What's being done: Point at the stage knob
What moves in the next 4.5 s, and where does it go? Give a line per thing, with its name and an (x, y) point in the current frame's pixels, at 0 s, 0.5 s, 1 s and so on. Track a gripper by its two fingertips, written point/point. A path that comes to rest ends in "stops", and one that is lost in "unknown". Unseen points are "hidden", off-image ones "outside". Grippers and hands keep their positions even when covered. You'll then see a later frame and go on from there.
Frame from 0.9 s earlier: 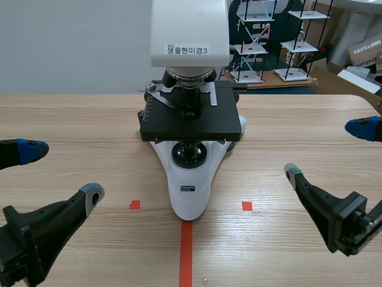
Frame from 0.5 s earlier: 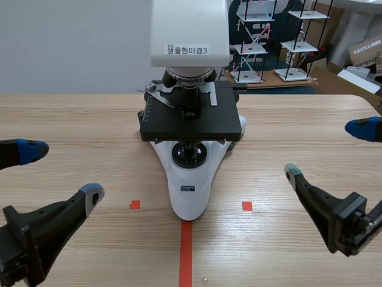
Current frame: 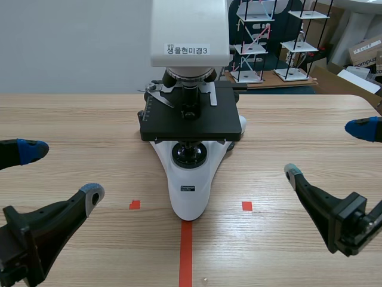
robot's right gripper: (289, 169)/(348, 127) (290, 168)/(349, 127) (308, 158)/(321, 152) (277, 137)/(277, 137) (248, 127)/(248, 127) (240, 131)/(240, 131) stops

